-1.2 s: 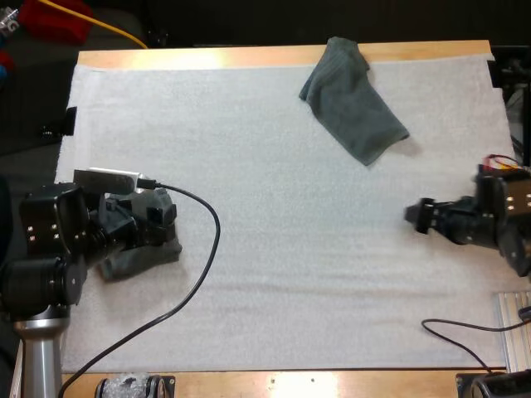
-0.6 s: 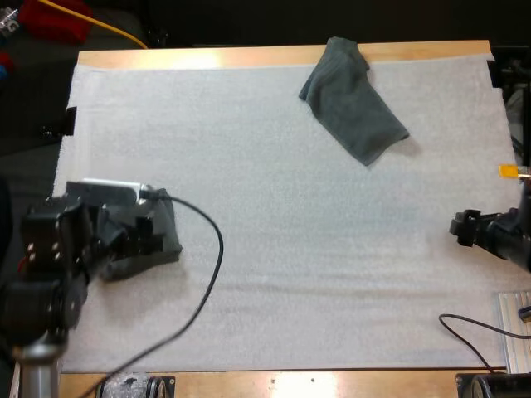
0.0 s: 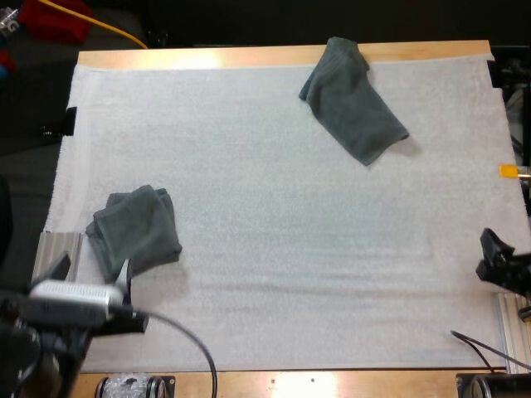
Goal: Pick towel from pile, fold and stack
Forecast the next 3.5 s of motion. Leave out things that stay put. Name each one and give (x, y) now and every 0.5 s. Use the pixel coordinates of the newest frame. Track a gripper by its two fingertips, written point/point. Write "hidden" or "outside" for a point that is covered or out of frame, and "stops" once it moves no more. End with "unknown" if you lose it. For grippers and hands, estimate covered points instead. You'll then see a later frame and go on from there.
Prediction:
robot's left gripper: (71, 261)/(126, 260) (65, 326)/(121, 327) (73, 356)/(127, 357) (76, 343)/(129, 344) (92, 305)/(142, 308) (109, 294)/(155, 296) stops
robot's right gripper: (490, 238)/outside (502, 273)/outside (502, 300)/outside (488, 291)/outside (479, 280)/outside (469, 287)/(523, 280) stops

